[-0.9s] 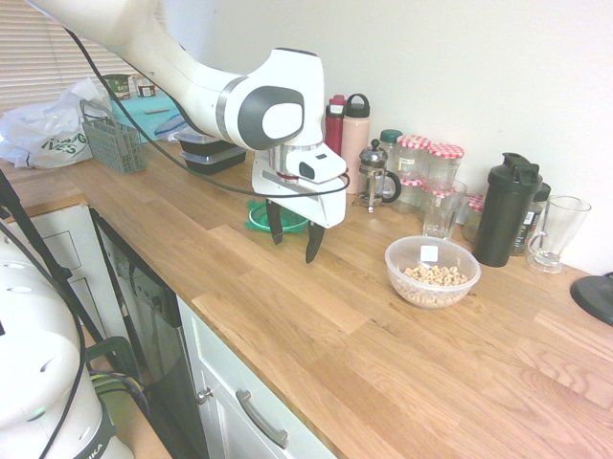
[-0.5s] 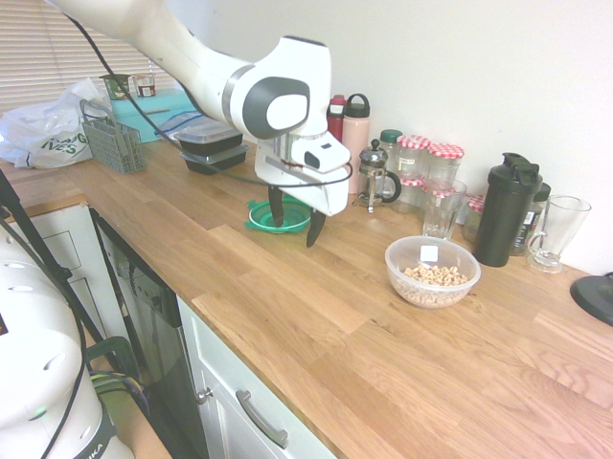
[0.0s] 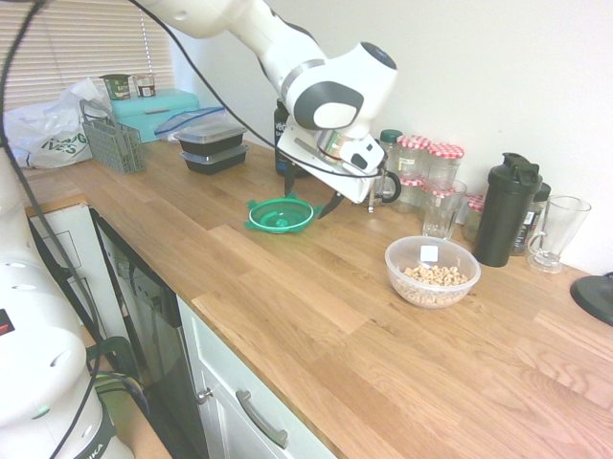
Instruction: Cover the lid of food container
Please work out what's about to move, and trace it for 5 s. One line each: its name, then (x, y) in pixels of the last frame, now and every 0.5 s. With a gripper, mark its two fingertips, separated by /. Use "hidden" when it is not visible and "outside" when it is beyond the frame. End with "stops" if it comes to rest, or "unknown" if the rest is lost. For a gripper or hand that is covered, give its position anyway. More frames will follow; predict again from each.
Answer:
green plastic lid: (281, 215) (281, 215) (279, 214) (278, 214) (277, 214) (276, 214) (272, 213) (274, 210) (293, 196) (321, 179) (385, 149)
gripper: (320, 214)/(290, 194) (324, 218)/(298, 196) (314, 219)/(290, 195) (304, 222)/(282, 197) (299, 229)/(278, 203) (297, 228)/(282, 209) (295, 225)/(285, 214) (291, 220)/(290, 219) (293, 197)/(293, 197) (353, 155)/(353, 154) (410, 100)/(410, 100)

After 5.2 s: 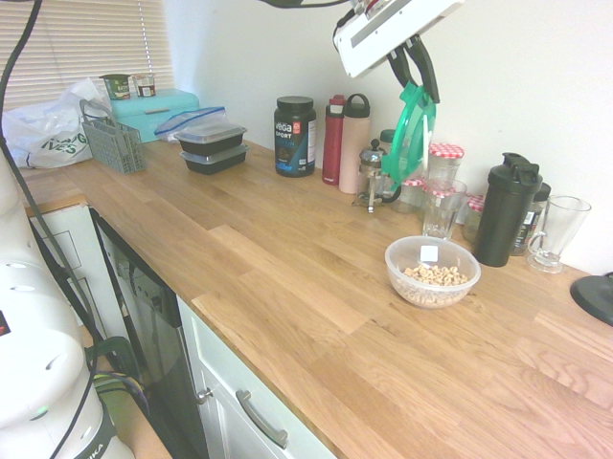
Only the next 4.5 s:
green plastic lid: (411, 137) (448, 143) (484, 193) (480, 219) (466, 230) (457, 235) (438, 234) (419, 237) (409, 247) (407, 251)
clear plastic bowl of cereal: (432, 272) (432, 272) (432, 272) (432, 272) (432, 272) (431, 271) (417, 266) (408, 263) stops
gripper: (432, 100)/(432, 101) (460, 98)/(460, 99) (492, 144)/(492, 144) (482, 176)/(482, 176) (471, 184)/(471, 184) (458, 193)/(457, 193) (437, 194)/(437, 194) (402, 196)/(394, 205) (359, 203)/(340, 214) (335, 184)/(306, 181)

